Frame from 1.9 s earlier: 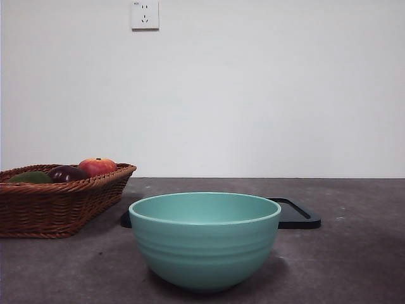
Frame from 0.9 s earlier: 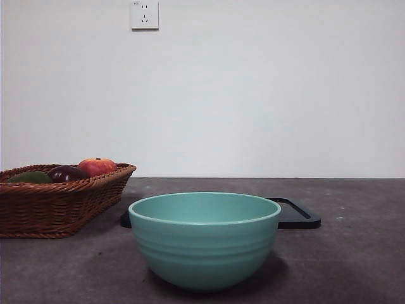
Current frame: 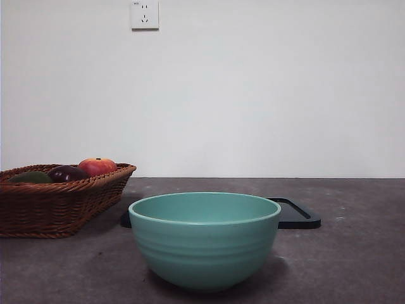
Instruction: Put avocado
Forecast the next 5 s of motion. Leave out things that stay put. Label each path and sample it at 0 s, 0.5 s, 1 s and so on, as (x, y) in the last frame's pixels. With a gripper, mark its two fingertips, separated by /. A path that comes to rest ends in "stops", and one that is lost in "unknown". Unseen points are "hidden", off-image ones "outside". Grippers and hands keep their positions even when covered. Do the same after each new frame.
green avocado: (30, 187) (30, 187) (30, 187) (30, 187) (30, 187) (31, 187) (58, 118) (143, 52) (190, 181) (206, 230) (210, 233)
left gripper: outside outside outside (50, 163)/(0, 163) (53, 183)/(0, 181) (46, 196)/(8, 193) (69, 119)/(39, 123) (159, 46)/(122, 70) (206, 188)/(166, 188) (220, 238)/(180, 232) (221, 210)/(166, 214)

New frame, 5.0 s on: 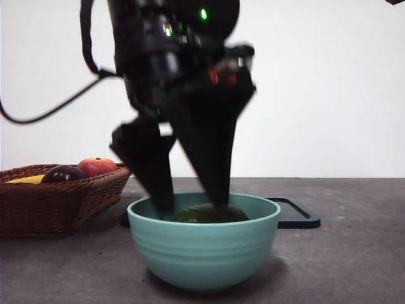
green avocado: (210, 233) (210, 233) (210, 233) (210, 233) (210, 233) (210, 228) (205, 178) (214, 158) (219, 179) (217, 190) (216, 191)
teal bowl: (204, 241) (204, 241) (204, 241) (204, 241) (204, 241) (203, 235) (196, 183) (207, 162) (216, 181) (215, 193) (215, 193)
left gripper: (221, 208)/(166, 213) (180, 21)/(137, 56) (61, 7)/(18, 50) (42, 0)/(2, 27) (51, 0)/(11, 13) stops
right gripper: (354, 0)/(390, 3) (354, 0)/(390, 3) (337, 1)/(375, 34) (300, 37)/(344, 95) (250, 170)/(284, 184) (246, 211)/(260, 212) (237, 165)/(248, 166) (240, 150)/(248, 150) (244, 171)/(250, 172) (239, 161)/(257, 164) outside

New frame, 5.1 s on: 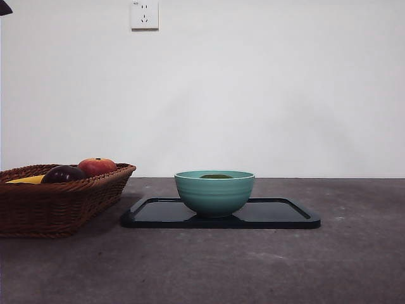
right gripper: outside (316, 0)/(349, 4) (296, 0)/(329, 14) (294, 0)/(327, 7) (294, 0)/(327, 1) stops

